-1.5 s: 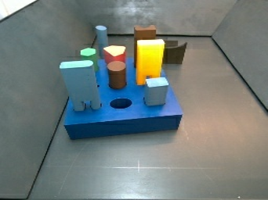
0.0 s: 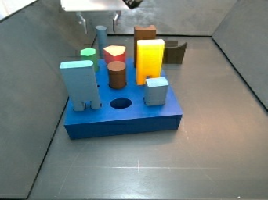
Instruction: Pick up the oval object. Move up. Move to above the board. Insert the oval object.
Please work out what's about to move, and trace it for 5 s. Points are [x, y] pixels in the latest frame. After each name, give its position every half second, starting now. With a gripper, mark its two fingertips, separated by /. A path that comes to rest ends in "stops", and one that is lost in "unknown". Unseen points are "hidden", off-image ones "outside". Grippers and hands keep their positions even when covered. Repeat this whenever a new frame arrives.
light blue oval peg: [103, 43] [101, 42] [102, 41] [103, 35] [103, 26] [101, 15] [99, 2] [103, 1] [119, 1] [129, 0] [128, 2]
gripper: [114, 33]/[90, 34] [107, 38]/[96, 39] [108, 35]/[97, 36] [110, 35]/[99, 36] [109, 20]/[97, 21] [108, 6]/[95, 5] outside outside outside outside outside

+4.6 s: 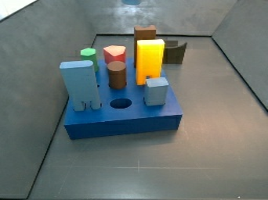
light blue oval peg: [131, 0] [127, 2] [126, 16] [123, 33] [121, 54] [125, 71] [127, 82] [119, 83] [118, 86] stops
gripper: outside outside outside [136, 28]/[125, 21] [130, 53]/[127, 44] [133, 78]/[134, 67] [133, 82]/[136, 71] [122, 86]/[126, 74] [123, 87]/[127, 75] [126, 88]/[131, 76] [120, 98]/[124, 86]

